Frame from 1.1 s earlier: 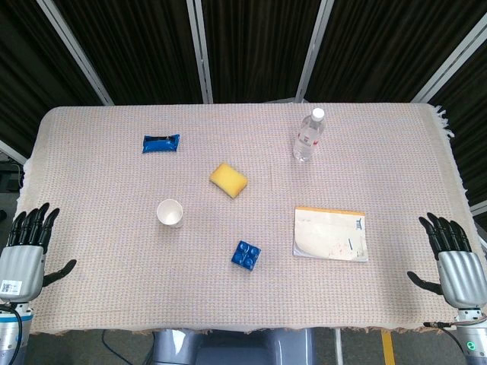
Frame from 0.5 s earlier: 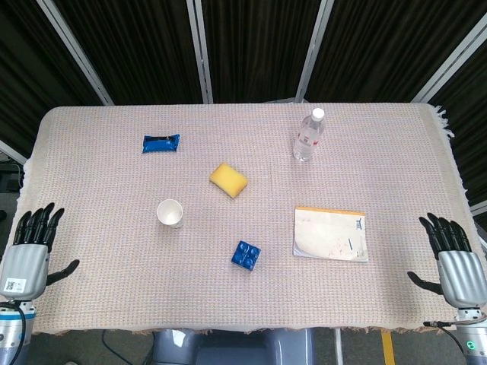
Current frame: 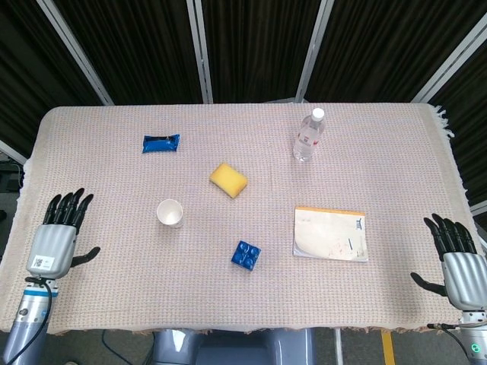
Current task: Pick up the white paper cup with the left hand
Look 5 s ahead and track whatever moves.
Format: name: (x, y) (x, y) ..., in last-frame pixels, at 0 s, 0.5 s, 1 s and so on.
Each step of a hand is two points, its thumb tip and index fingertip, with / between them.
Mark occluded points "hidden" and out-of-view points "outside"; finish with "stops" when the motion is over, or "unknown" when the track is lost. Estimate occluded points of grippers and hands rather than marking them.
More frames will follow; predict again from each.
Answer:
white paper cup: (170, 214) (170, 214) (170, 214) (170, 214) (172, 215) (174, 222) (174, 234) (163, 235) (161, 233) (161, 232) (173, 232)
left robot hand: (99, 248)/(93, 195) (133, 236)/(136, 189) (158, 232)/(164, 191) (165, 229)/(170, 191) (170, 228)/(174, 197) (174, 234)/(177, 208) (175, 246)/(177, 222) (156, 250)/(161, 207) (159, 246)/(165, 211) (166, 244)/(169, 220) (177, 243)/(178, 221)

